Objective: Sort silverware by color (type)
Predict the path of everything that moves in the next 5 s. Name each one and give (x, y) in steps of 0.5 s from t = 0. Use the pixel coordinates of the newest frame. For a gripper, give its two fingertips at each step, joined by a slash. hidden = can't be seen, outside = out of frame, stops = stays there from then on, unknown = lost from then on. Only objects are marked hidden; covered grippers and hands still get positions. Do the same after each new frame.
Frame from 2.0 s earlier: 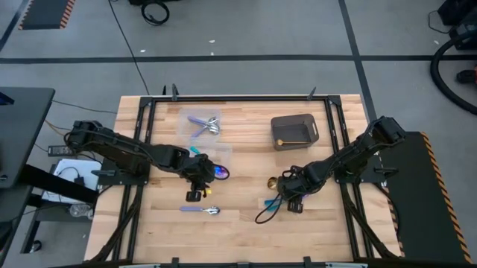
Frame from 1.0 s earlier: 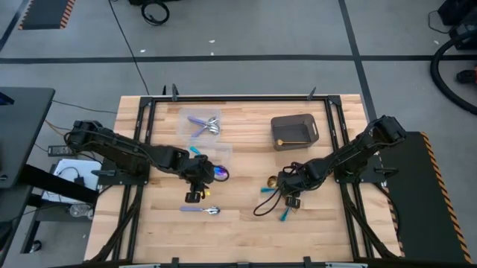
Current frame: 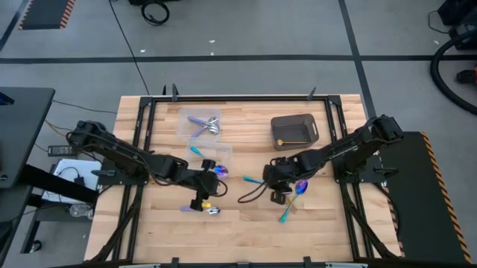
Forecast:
iridescent spoon with teal handle: (267, 186) (256, 179) (252, 180) (249, 180) (249, 180) (242, 179) (231, 175) (219, 166) (213, 160) stops
robot's left gripper: (220, 186)/(218, 194) (231, 175)/(229, 183) (241, 171)/(238, 177) (245, 169)/(242, 173) (243, 171)/(243, 171) (239, 173)/(238, 173) (229, 167)/(229, 168) (211, 159)/(210, 159) (207, 153)/(207, 154) (202, 152)/(202, 152) (205, 155)/(205, 155)
robot's right gripper: (270, 188)/(270, 187) (258, 182)/(259, 181) (249, 183)/(250, 182) (244, 184)/(245, 183) (244, 182)/(245, 181) (243, 181)/(245, 177) (243, 179)/(245, 173) (245, 173)/(248, 165) (254, 174)/(258, 168) stops

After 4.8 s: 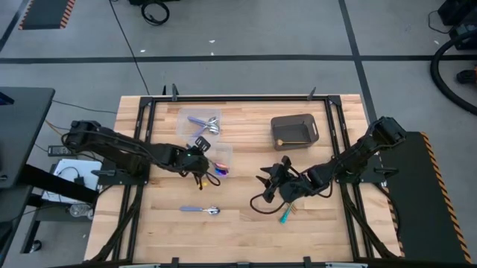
robot's left gripper: (203, 153)/(203, 153) (205, 156)/(204, 157) (207, 157)/(204, 162) (210, 159)/(209, 166) (199, 151)/(197, 157) (203, 147)/(200, 153) (212, 154)/(210, 160) (213, 157)/(211, 164) (213, 159)/(211, 165) stops
robot's right gripper: (256, 176)/(260, 169) (256, 176)/(260, 170) (256, 177)/(260, 170) (260, 189)/(262, 182) (258, 187)/(260, 180) (258, 188)/(260, 181) (272, 202)/(273, 194) (293, 203)/(290, 196) (296, 204)/(293, 198) (297, 200)/(294, 196) (295, 198)/(295, 198)

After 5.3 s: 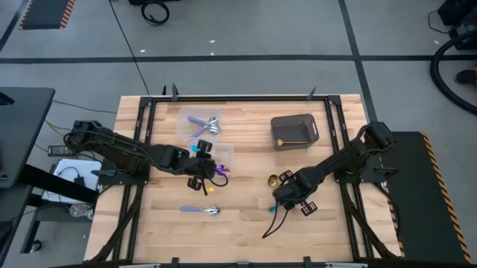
iridescent spoon with teal handle: (289, 199) (279, 193) (259, 185) (247, 177) (244, 176) (243, 175) (239, 172) (226, 169) (212, 161) (205, 157) (208, 158)
robot's left gripper: (214, 161)/(212, 167) (215, 156)/(214, 163) (218, 168)/(215, 174) (230, 168)/(227, 174) (243, 166)/(239, 169) (242, 165)/(241, 166) (236, 167)/(236, 167) (224, 163)/(224, 163) (209, 156)/(209, 156) (200, 152)/(200, 152) (205, 154)/(204, 155)
robot's right gripper: (295, 199)/(295, 198) (285, 196)/(285, 195) (259, 189)/(259, 189) (248, 181)/(248, 181) (243, 179)/(244, 179) (243, 178)/(243, 178) (242, 179)/(243, 176) (242, 182)/(243, 178) (243, 180)/(244, 175) (245, 184)/(246, 178) (247, 186)/(249, 180)

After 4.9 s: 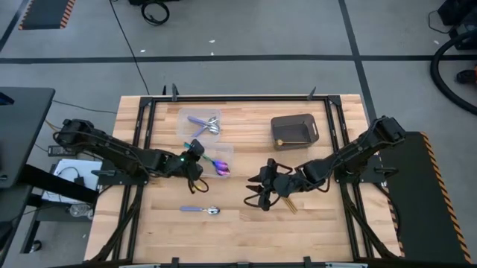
robot's left gripper: (204, 152)/(204, 152) (205, 157)/(205, 158) (208, 156)/(206, 159) (211, 151)/(209, 157) (208, 152)/(206, 159) (206, 163)/(205, 170) (204, 188)/(201, 195) (203, 192)/(201, 199) (201, 199)/(200, 206) (203, 202)/(202, 210) (204, 202)/(203, 209)
robot's right gripper: (246, 186)/(248, 180) (248, 185)/(250, 180) (248, 185)/(250, 180) (248, 185)/(250, 180) (248, 185)/(250, 180) (248, 185)/(250, 180) (248, 182)/(249, 177) (247, 180)/(249, 175) (252, 180)/(253, 175) (252, 178)/(253, 172) (266, 183)/(269, 178)

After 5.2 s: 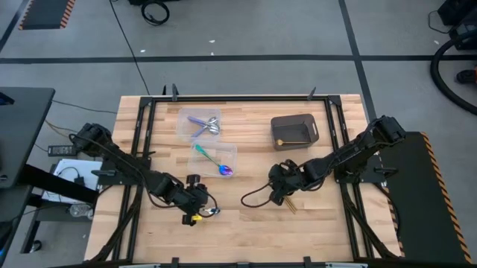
gold spoon: (282, 194) (282, 194) (282, 195) (282, 197) (282, 197) (282, 199) (280, 192) (278, 185) (281, 168) (288, 150) hidden
robot's left gripper: (205, 200)/(204, 207) (207, 193)/(207, 201) (207, 191)/(207, 198) (207, 191)/(207, 198) (207, 191)/(207, 198) (207, 191)/(206, 198) (206, 190)/(205, 198) (208, 189)/(207, 196) stops
robot's right gripper: (270, 185)/(272, 181) (275, 191)/(278, 186) (278, 189)/(281, 185) (277, 193)/(280, 189) (277, 199)/(278, 196) (277, 198)/(278, 198) (270, 200)/(270, 200) (267, 192)/(267, 192) (276, 168)/(276, 168) (284, 151)/(284, 150) (290, 134)/(290, 134)

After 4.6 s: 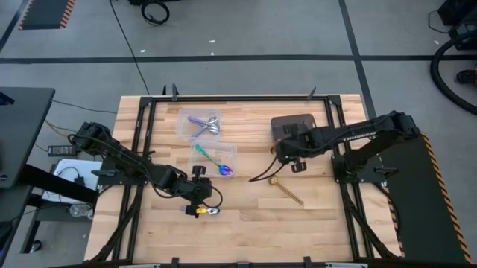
gold spoon: (289, 147) hidden (294, 136) (293, 134) stops
robot's left gripper: (210, 189)/(209, 196) (210, 189)/(209, 196) (210, 188)/(209, 196) (210, 188)/(209, 196) (210, 188)/(209, 196) (209, 188)/(208, 195) (208, 189)/(208, 196) (211, 185)/(211, 192) (213, 181)/(213, 188) stops
robot's right gripper: (286, 148)/(285, 147) (291, 131)/(291, 131) (290, 130)/(290, 130) (291, 133)/(290, 133) (291, 138)/(289, 135) (286, 135)/(285, 132) (282, 122)/(284, 118) (272, 154)/(274, 150) (275, 176)/(276, 172) (280, 185)/(282, 181) (282, 185)/(284, 181)

